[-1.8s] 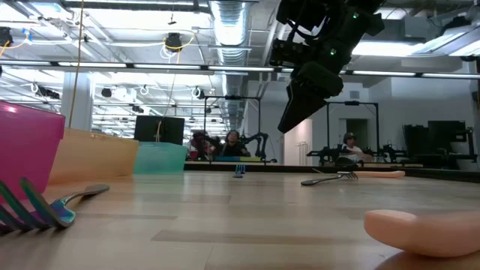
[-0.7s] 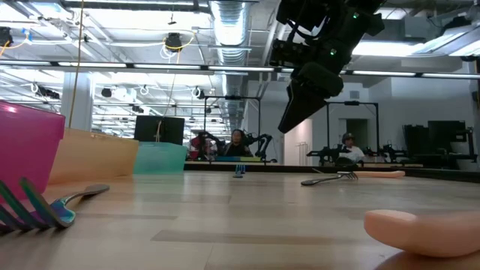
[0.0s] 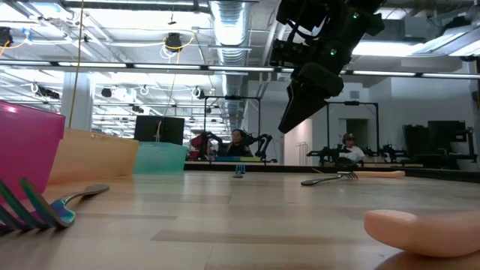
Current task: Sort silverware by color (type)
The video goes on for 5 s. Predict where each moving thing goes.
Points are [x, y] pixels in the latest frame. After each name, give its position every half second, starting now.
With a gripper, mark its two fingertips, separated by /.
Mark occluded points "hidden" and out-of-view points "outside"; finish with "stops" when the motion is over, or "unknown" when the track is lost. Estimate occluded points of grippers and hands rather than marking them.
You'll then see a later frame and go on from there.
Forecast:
knife with peach handle: [364, 173] [364, 173] [364, 173] [364, 173] [364, 173] [364, 173] [364, 173] [363, 174] [335, 129] [302, 73] [268, 17]
robot's left gripper: outside outside [7, 18]/outside outside outside outside outside outside outside outside outside
robot's right gripper: [282, 132]/[281, 130] [280, 131]/[280, 129] [280, 131]/[277, 127] [292, 141]/[291, 135] [336, 155]/[338, 151] [375, 176]/[374, 171] [370, 178]/[369, 175] [369, 178]/[369, 177] [305, 136]/[307, 137] [258, 33]/[259, 38] outside

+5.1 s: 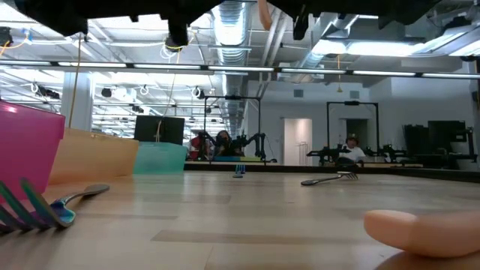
knife with peach handle: [262, 6] [257, 9] [252, 11] [247, 13] [230, 25] [163, 56] [68, 73] [31, 106] hidden hidden hidden
robot's left gripper: outside outside outside outside [248, 2]/[248, 0] [172, 56]/[173, 55] [84, 76]/[86, 76] [58, 116]/[60, 115] [64, 141]/[66, 140] [61, 161]/[63, 161] [57, 162]/[71, 160]
robot's right gripper: outside outside outside/[242, 0] outside/[242, 3] outside/[242, 21] [250, 37]/[249, 57] [254, 52]/[253, 71] [259, 64]/[258, 81] [259, 65]/[258, 81] stops

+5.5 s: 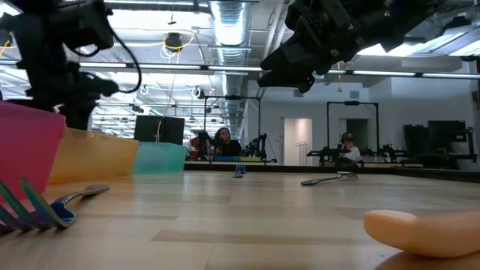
silver fork: [330, 178] [330, 178] [330, 178] [330, 178] [330, 178] [331, 179] [303, 134] [275, 43] [255, 25] [244, 35] [241, 37]
robot's left gripper: [69, 152]/[82, 149] [135, 75]/[140, 67] outside [195, 7]/outside outside [197, 2]/outside outside outside outside [242, 13]/[244, 1] [248, 6]/outside
robot's right gripper: [260, 70]/[259, 85] [263, 88]/[264, 100] [317, 148]/[308, 141] [340, 157]/[321, 148] [346, 182]/[324, 173] [349, 188]/[341, 186] [300, 145]/[300, 145] [263, 22]/[263, 23] [241, 5]/[241, 6] [233, 14]/[233, 15] [233, 13]/[233, 14]

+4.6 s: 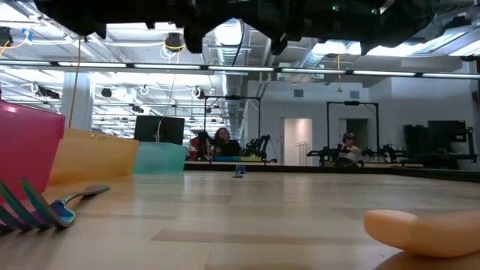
silver fork: [241, 37] [241, 38] [243, 38] [240, 39] [221, 46] [179, 91] [149, 106] [147, 120] [143, 137] hidden hidden
robot's left gripper: [246, 5]/outside [248, 5]/outside [247, 6]/[247, 6] [252, 15]/[252, 15] [230, 44]/[230, 44] [183, 97]/[183, 97] [152, 111]/[152, 111] [152, 129]/[152, 129] [146, 139]/[146, 139] [137, 144]/[137, 144] [135, 149]/[135, 149]
robot's right gripper: [233, 12]/[233, 14] [234, 13]/[233, 14] [234, 15]/[233, 21] [234, 16]/[232, 35] [237, 56]/[237, 70] [242, 70]/[242, 84] [246, 80]/[245, 93] [246, 80]/[245, 92] [250, 85]/[248, 98] stops

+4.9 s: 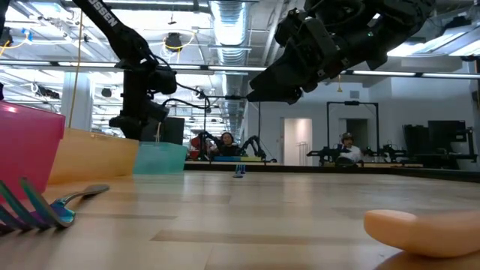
robot's left gripper: [134, 149]/[134, 149] [133, 165]/[133, 165] [137, 166]/[137, 166] [138, 166]/[137, 167] [142, 154]/[140, 156] [175, 113]/[175, 111] [225, 26]/[221, 17] outside outside stops
robot's right gripper: [251, 87]/[248, 99] [250, 87]/[248, 99] [250, 87]/[248, 99] [250, 87]/[248, 99] [250, 89]/[248, 100] [275, 120]/[276, 127] [284, 108]/[297, 112] [254, 133]/[270, 135] [230, 150]/[248, 149] [235, 176]/[252, 175] [241, 181]/[243, 181]

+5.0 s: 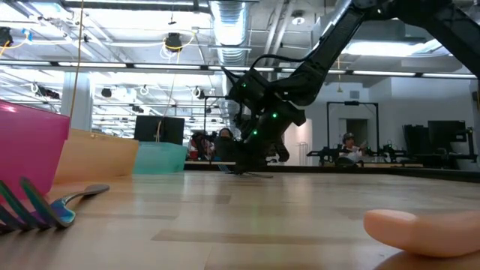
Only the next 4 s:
iridescent blue fork: [245, 173] [240, 165] [269, 129] [274, 43] [284, 4] [292, 2] [294, 2] [293, 2] [279, 4]
robot's right gripper: [241, 181]/[243, 181] [236, 165]/[237, 165] [253, 128]/[254, 128] [255, 39]/[256, 40] outside outside outside outside outside

